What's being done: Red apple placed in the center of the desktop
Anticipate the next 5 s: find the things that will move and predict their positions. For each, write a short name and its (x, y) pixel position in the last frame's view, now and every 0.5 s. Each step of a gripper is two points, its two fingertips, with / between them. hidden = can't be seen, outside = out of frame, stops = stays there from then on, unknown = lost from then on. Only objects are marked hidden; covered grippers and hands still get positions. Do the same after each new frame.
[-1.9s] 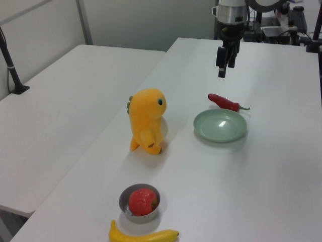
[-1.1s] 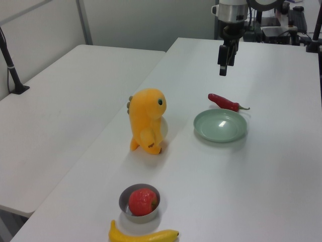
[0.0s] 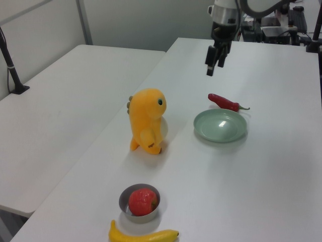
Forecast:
red apple: (143, 202) (143, 202) (143, 202) (143, 202) (143, 202) (142, 203) (142, 200) (140, 196) (133, 169) (134, 118) (153, 82)
gripper: (219, 68)/(210, 76) (196, 80)/(186, 88) (172, 112)/(163, 123) (161, 161)/(152, 179) (150, 173)/(140, 193) (148, 181)/(139, 202) (144, 188)/(138, 206) (143, 187)/(137, 205) (133, 158)/(125, 173) (136, 108)/(127, 118) (157, 72)/(148, 80)

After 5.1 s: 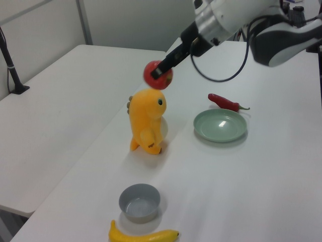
red apple: (158, 75) (190, 56) (215, 46) (230, 58) (232, 78) (228, 84) (225, 87) (225, 87) (230, 90) (231, 90) (227, 87)
gripper: (163, 67)/(154, 75) (193, 50)/(185, 58) (217, 41)/(210, 49) (232, 53)/(226, 60) (234, 75)/(227, 82) (229, 80)/(223, 88) (227, 82)/(221, 90) (227, 82)/(220, 90) (228, 80)/(219, 89) (228, 79)/(219, 89) (225, 75)/(216, 84)

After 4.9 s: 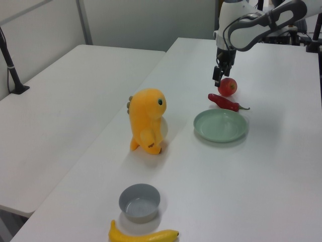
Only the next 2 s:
gripper: (226, 77)/(218, 87) (223, 62)/(212, 70) (235, 47)/(225, 54) (232, 52)/(223, 61) (233, 62)/(226, 73)

